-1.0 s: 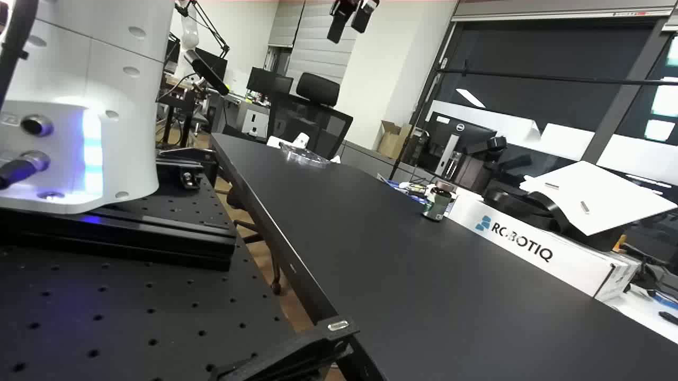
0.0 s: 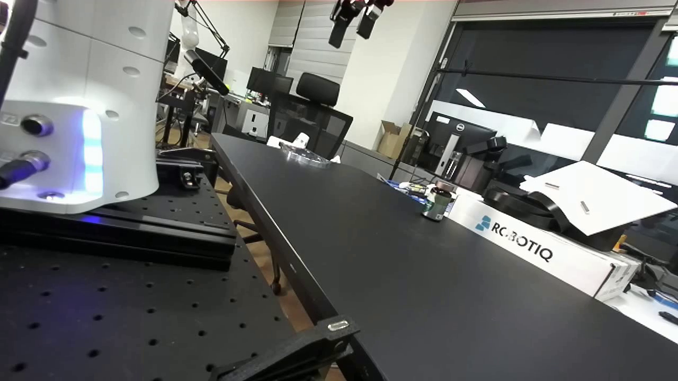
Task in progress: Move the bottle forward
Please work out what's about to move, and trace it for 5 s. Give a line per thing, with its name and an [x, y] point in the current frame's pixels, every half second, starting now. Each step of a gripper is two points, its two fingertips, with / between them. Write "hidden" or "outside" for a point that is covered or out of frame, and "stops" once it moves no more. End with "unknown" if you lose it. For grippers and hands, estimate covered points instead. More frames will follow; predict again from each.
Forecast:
black two-finger gripper: [335, 47]/[363, 37] [377, 51]/[420, 48] [394, 59]/[441, 65] [393, 62]/[438, 68] [410, 92]/[457, 99] [428, 121]/[476, 130] [433, 130]/[482, 140] [443, 139]/[489, 149] [443, 158]/[486, 167] [438, 173]/[477, 183] [435, 177]/[471, 187]

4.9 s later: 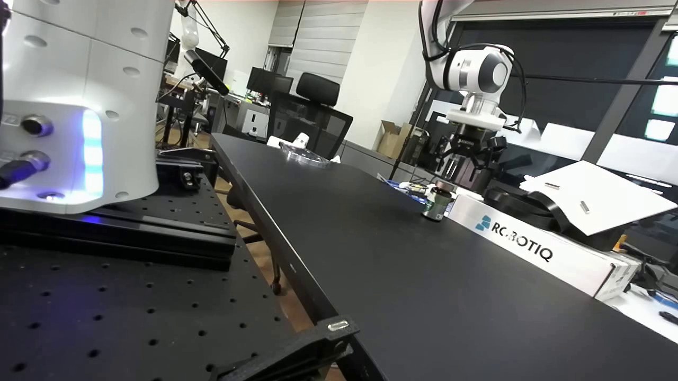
green-labelled pill bottle: [436, 204] [436, 204] [438, 204] [445, 195] [459, 183] [451, 185] [428, 197] [401, 205] [381, 207] stops
black two-finger gripper: [435, 176]/[474, 186] [435, 181]/[464, 190] [435, 185]/[457, 192] [441, 177]/[461, 183] [453, 164]/[475, 170] [445, 164]/[469, 171] [423, 173]/[448, 182] [396, 178]/[423, 188] [378, 166]/[413, 178] [388, 135]/[435, 144] [399, 113]/[450, 117]

